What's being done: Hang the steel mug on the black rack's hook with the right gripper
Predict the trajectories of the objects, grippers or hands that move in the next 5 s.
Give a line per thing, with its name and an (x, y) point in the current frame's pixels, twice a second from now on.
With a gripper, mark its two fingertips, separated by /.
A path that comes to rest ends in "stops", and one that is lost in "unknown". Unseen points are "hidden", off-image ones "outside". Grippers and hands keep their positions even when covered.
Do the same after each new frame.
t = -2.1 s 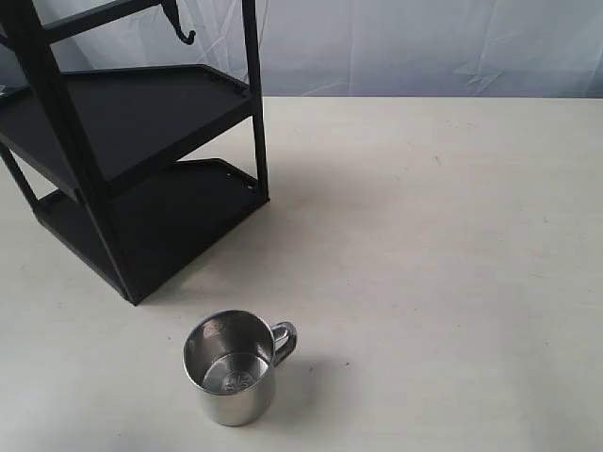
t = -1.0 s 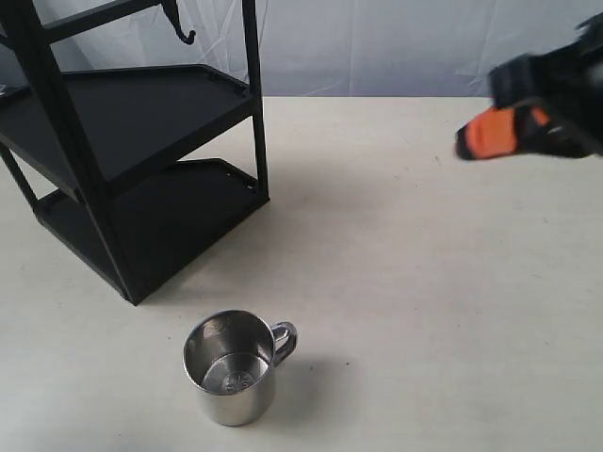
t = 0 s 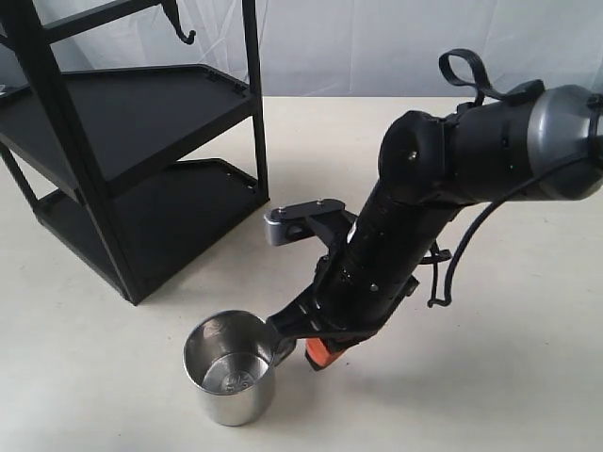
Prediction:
steel mug: (235, 366) (233, 366) (233, 365) (233, 364) (233, 364) (233, 364) (233, 364) (233, 353) (243, 275) (262, 124) (249, 74)
robot's right gripper: (315, 360)/(315, 360) (293, 332)/(293, 332) (275, 301)/(275, 301) (281, 303)/(320, 285) (239, 342)/(294, 336) (221, 350)/(279, 357) (231, 363)/(287, 369) (264, 356)/(268, 356) (291, 267)/(295, 266) (317, 85)/(321, 84) (279, 67)/(283, 66)

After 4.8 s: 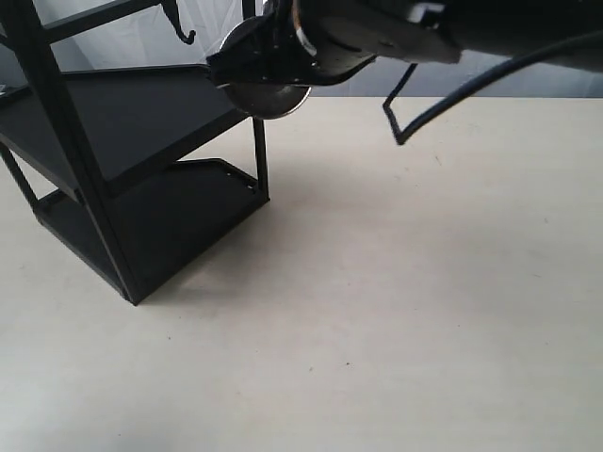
steel mug: (265, 66) (224, 87) (220, 95) (200, 96) hidden hidden hidden hidden (204, 105) stops
robot's right gripper: (302, 55)/(306, 54) (258, 60)/(262, 58) (254, 66)/(258, 63) (233, 64)/(237, 62) (230, 88)/(233, 85) (223, 105)/(239, 90) (228, 91)/(262, 64) (372, 74)/(373, 74) outside outside outside

